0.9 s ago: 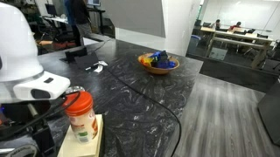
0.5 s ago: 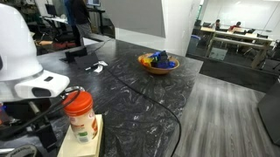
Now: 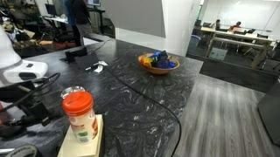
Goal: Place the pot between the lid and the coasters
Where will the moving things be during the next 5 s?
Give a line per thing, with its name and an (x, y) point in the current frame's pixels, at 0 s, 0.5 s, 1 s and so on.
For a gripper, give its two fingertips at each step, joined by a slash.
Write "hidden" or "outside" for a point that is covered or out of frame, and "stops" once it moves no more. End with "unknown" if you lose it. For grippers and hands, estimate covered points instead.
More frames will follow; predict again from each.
small steel pot: (37, 87) (37, 87) (37, 87) (37, 87) (37, 87) (36, 87) (35, 87) (34, 88) (40, 83) (49, 78) (82, 71)
gripper: (47, 123)/(32, 115) (40, 113)/(23, 107) (36, 114)/(19, 107) (47, 97)/(31, 90) (53, 90)/(38, 84) (50, 89)/(34, 86) (52, 90)/(38, 89) (47, 90)/(42, 89) (48, 87)/(47, 87) (61, 81)/(60, 81) (90, 76)/(89, 75)

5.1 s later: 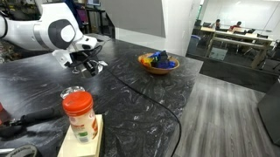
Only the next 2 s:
small steel pot: (86, 70) (105, 76) (101, 89) (99, 97) (98, 100)
gripper: (93, 76)/(93, 76) (107, 84)/(107, 84) (98, 100)/(98, 99) (93, 108)/(93, 107) (90, 109)/(93, 104)

